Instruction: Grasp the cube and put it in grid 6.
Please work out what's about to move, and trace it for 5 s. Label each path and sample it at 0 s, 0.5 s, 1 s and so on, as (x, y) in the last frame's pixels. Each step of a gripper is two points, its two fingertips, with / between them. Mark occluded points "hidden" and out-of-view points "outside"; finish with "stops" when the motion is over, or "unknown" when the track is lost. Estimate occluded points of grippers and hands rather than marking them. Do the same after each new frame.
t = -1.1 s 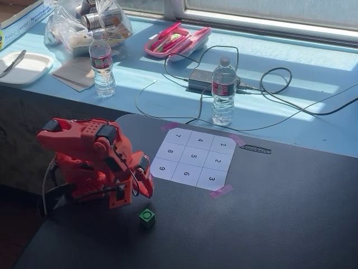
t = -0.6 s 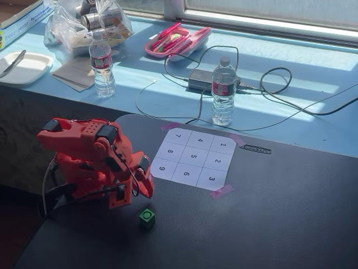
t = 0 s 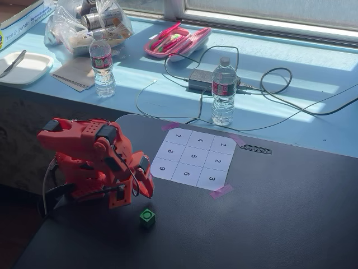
green cube: (147, 218) (147, 218) (147, 218) (147, 218) (147, 218) (147, 218) (147, 218) (152, 210) (168, 192) (183, 173) (186, 160)
gripper: (150, 198)/(150, 198) (150, 198)/(150, 198) (149, 200)/(149, 200) (149, 195)/(161, 195) (149, 194)/(165, 204) (140, 203)/(156, 221) (138, 212)/(152, 230) (138, 217)/(142, 222) (152, 204)/(157, 208) (180, 177)/(186, 179) (184, 159)/(191, 160)

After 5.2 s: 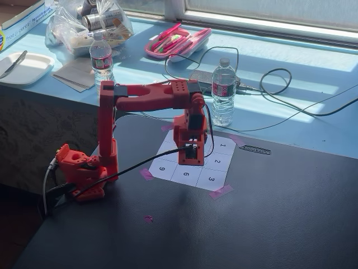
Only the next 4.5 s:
green cube: (187, 155) (186, 161) (186, 167) stops
gripper: (185, 161)/(192, 162) (182, 167)/(188, 168) (180, 169)/(190, 170) (181, 163)/(199, 166) (194, 162)/(195, 163) (170, 184)/(170, 184) (152, 200)/(152, 200) (145, 203)/(146, 203) stops

